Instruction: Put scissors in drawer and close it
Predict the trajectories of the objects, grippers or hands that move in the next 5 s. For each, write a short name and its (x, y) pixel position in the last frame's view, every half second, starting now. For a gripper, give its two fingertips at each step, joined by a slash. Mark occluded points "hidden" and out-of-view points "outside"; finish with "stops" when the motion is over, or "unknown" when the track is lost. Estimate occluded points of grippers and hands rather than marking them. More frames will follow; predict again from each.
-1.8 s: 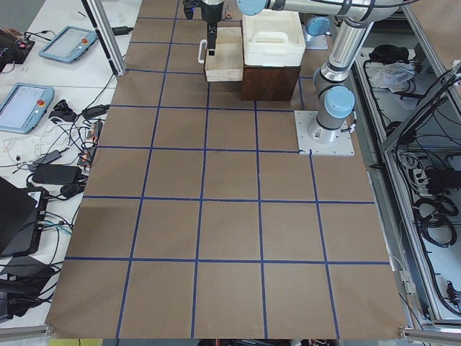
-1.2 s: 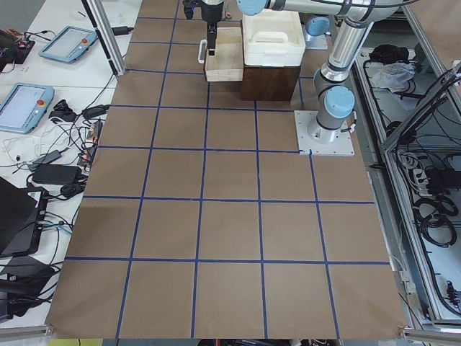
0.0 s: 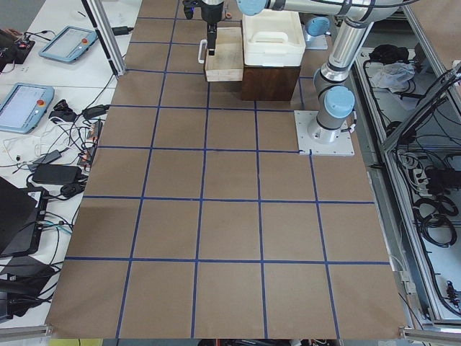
robot's right gripper: outside outside outside outside outside (242, 2)/outside (241, 8)/(228, 5) (233, 8)/(222, 7) (230, 10)/(221, 9) stops

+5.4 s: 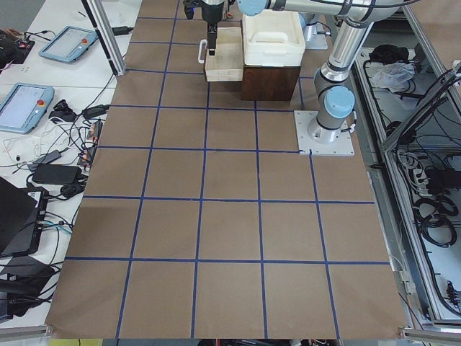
orange-handled scissors: (228, 12) hidden hidden hidden hidden hidden (223, 43) (227, 50) (228, 55) (228, 59) (228, 59)
robot's right gripper: (228, 10)/(223, 10) (224, 7)/(220, 6) outside outside (216, 4)/(211, 4) (220, 27)/(215, 27) (226, 46)/(220, 46) (228, 50)/(222, 50) (229, 51)/(223, 50) (234, 49)/(218, 49) (233, 47)/(216, 46)

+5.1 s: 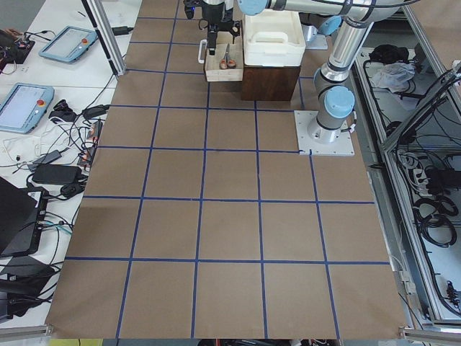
robot's right gripper: (232, 46)/(215, 45) (223, 24)/(206, 20) (225, 1)/outside outside outside outside outside outside stops

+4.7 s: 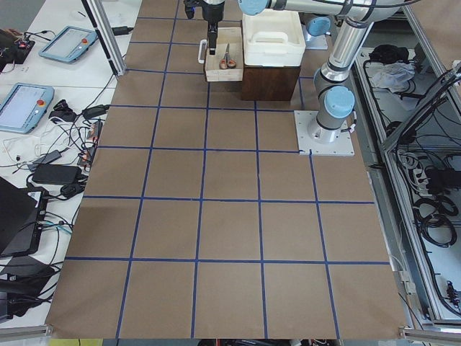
robot's left gripper: (212, 55)/(212, 40) (212, 55)/(212, 41) (212, 55)/(212, 41) (209, 57)/(209, 42) (184, 58)/(186, 43) (172, 66)/(175, 52) (178, 67)/(181, 54) (185, 70)/(188, 58) (192, 72)/(195, 59) (196, 71)/(199, 58) (199, 71)/(201, 58)

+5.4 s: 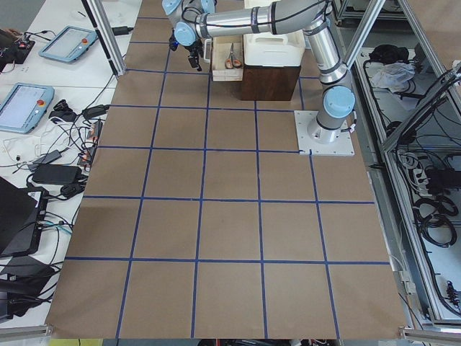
wooden drawer with white handle: (230, 54) (232, 54) (236, 53) (242, 54) (249, 54) (254, 54) (256, 54) stops
robot's left gripper: (200, 70)/(203, 58) (203, 69)/(205, 57) (205, 69)/(208, 56) (210, 69)/(213, 56) (216, 68)/(219, 55) (224, 69)/(226, 56) (230, 71)/(232, 58) (229, 69)/(231, 56) (218, 67)/(219, 53) (202, 64)/(203, 50) (208, 48)/(209, 34)

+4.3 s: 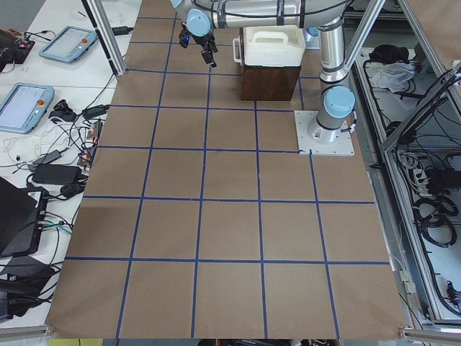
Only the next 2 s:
robot's left gripper: (207, 67)/(208, 53) (204, 55)/(205, 41) (212, 48)/(212, 34) (217, 48)/(217, 33) (219, 48)/(219, 33)

